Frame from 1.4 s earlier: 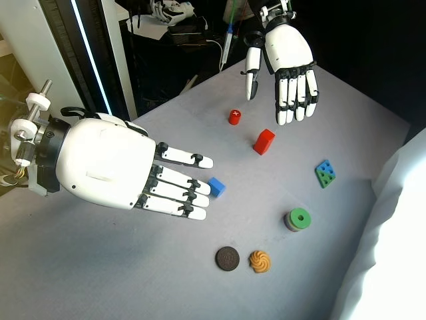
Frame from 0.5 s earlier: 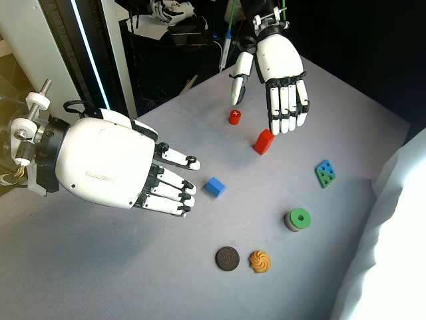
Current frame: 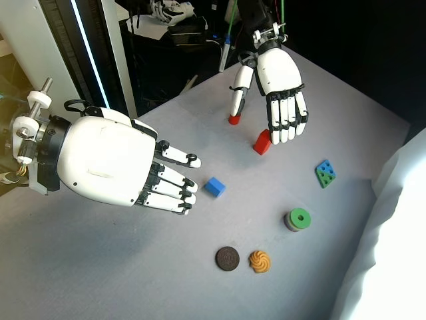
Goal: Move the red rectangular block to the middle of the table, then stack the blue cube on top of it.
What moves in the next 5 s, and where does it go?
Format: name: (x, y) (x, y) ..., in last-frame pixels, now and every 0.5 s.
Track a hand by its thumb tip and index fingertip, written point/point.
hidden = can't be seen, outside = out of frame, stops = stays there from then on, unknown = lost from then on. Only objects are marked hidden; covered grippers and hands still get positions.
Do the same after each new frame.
red rectangular block: (264, 142) (264, 142) (264, 142) (264, 142) (264, 142) (264, 142) (264, 142) (264, 142) (261, 140) (256, 139) (245, 144)
left robot hand: (157, 139)/(200, 164) (157, 140)/(200, 163) (156, 142)/(199, 163) (156, 142)/(198, 161) (155, 143)/(197, 161) (154, 143)/(195, 160) (154, 142)/(195, 158) (154, 141)/(194, 157) stops
right robot hand: (234, 116)/(276, 144) (238, 123)/(278, 150) (241, 130)/(279, 155) (242, 136)/(277, 159) (242, 138)/(276, 160) (244, 140)/(274, 161) (247, 141)/(274, 161) (249, 141)/(272, 159) (251, 142)/(265, 155) (247, 142)/(260, 154) (236, 146)/(249, 159)

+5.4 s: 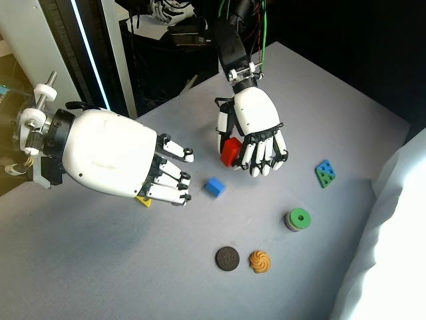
red rectangular block: (231, 152) (226, 157) (234, 160) (235, 163) stops
left robot hand: (154, 143)/(193, 159) (154, 143)/(193, 160) (154, 143)/(193, 160) (154, 143)/(193, 160) (154, 144)/(193, 161) (176, 159)/(215, 177) (188, 151)/(238, 182) (183, 153)/(236, 181) (184, 162)/(231, 187) (200, 165)/(244, 192) (210, 167)/(248, 191)
right robot hand: (221, 153)/(234, 168) (217, 158)/(230, 173) (224, 161)/(237, 175) (225, 164)/(238, 177) (222, 165)/(244, 182) (220, 166)/(253, 188) (235, 155)/(271, 177) (251, 141)/(288, 162) (261, 124)/(299, 143) (266, 116)/(303, 133) (260, 113)/(295, 131)

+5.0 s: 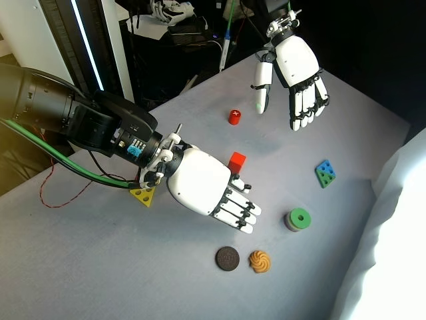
left robot hand: (210, 167)/(248, 191) (208, 175)/(244, 199) (209, 177)/(242, 197) (210, 179)/(242, 199) (212, 181)/(239, 198) (214, 180)/(238, 196) (226, 170)/(249, 185) (242, 150)/(267, 162) (244, 132)/(268, 139) (245, 137)/(272, 144) (242, 139)/(271, 145)
right robot hand: (260, 113)/(295, 131) (264, 113)/(299, 129) (264, 113)/(298, 129) (265, 113)/(299, 129) (268, 113)/(300, 128) stops

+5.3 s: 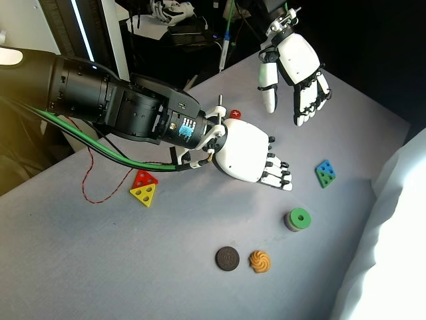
left robot hand: (240, 139)/(268, 144) (238, 139)/(266, 144) (237, 139)/(265, 145) (236, 140)/(264, 146) (236, 141)/(263, 146) (237, 139)/(266, 144) (239, 138)/(273, 145) (237, 137)/(282, 149) (225, 144)/(282, 161) (171, 179)/(246, 195) (148, 163)/(219, 169)

